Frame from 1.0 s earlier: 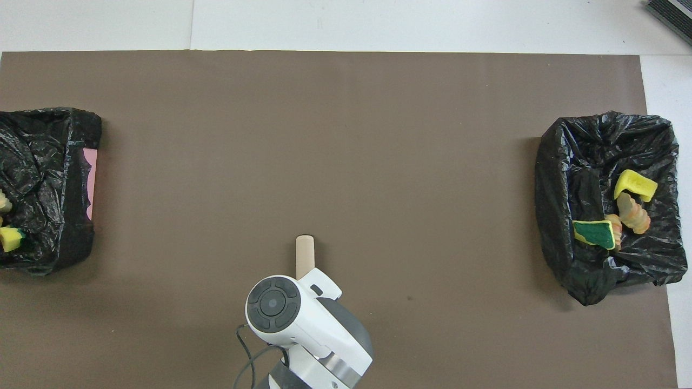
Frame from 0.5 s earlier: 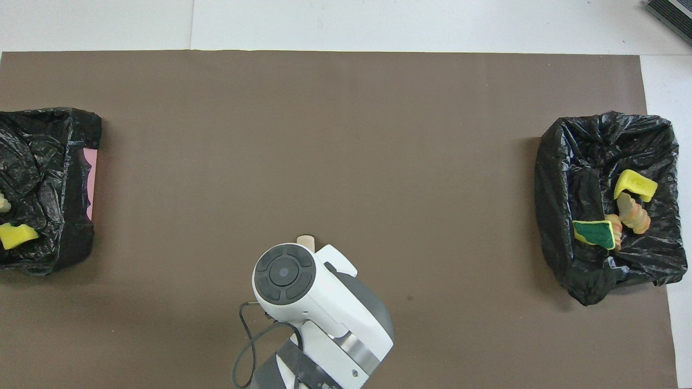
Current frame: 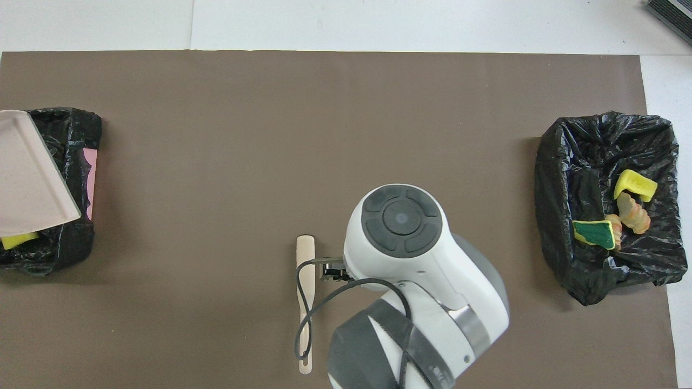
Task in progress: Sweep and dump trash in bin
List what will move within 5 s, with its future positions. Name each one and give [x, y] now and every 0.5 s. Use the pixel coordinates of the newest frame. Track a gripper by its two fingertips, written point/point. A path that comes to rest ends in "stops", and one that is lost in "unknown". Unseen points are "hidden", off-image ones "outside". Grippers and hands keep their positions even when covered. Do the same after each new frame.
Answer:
beige dustpan: [11, 182] [95, 157] [194, 142] [271, 140] [302, 147] [308, 151] stops
robot's left gripper: outside [37, 206]/[24, 195] [163, 196]/[149, 189] [265, 193]/[251, 190] [304, 193]/[291, 192] [312, 194]/[297, 193] [317, 193]/[282, 193] [260, 184]/[214, 182] [135, 190]/[78, 185] [46, 199]/outside [37, 201]/outside
robot's right gripper: [389, 274]/[339, 275] [475, 217]/[423, 224] [564, 182]/[509, 189] [621, 181]/[560, 183] [663, 176]/[600, 172] [662, 182]/[601, 176] stops

